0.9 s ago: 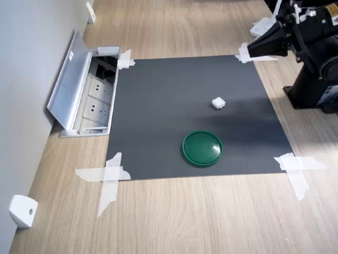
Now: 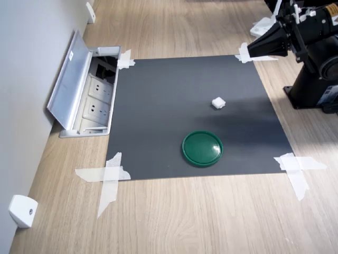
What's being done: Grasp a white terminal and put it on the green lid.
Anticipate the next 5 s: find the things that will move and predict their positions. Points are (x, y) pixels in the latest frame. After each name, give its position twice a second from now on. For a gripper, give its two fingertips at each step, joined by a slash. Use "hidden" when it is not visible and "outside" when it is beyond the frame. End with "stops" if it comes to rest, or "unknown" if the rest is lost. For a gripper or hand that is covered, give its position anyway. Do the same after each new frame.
gripper: (250, 53)/(250, 53) (249, 51)/(249, 51) (234, 46)/(234, 46) (233, 47)/(233, 47) (229, 63)/(229, 63) (229, 66)/(229, 66) (236, 76)/(220, 65) (235, 78)/(214, 62) (231, 91)/(211, 75) (231, 102)/(210, 86) (228, 104)/(209, 88)

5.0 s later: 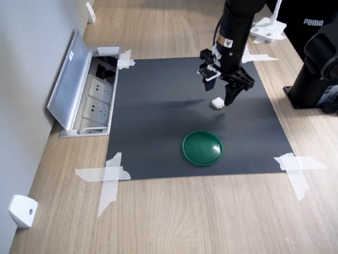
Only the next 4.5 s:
white terminal block: (219, 103) (219, 103) (218, 102) (216, 98) (209, 94) (205, 114) (205, 136) (201, 141) stops
gripper: (228, 104)/(209, 88) (226, 107)/(208, 92) (228, 109)/(208, 95) (222, 107)/(211, 99) (211, 95)/(200, 88) (215, 120)/(200, 113) (210, 140)/(196, 134) (214, 144)/(191, 134) (213, 96)/(196, 84) outside

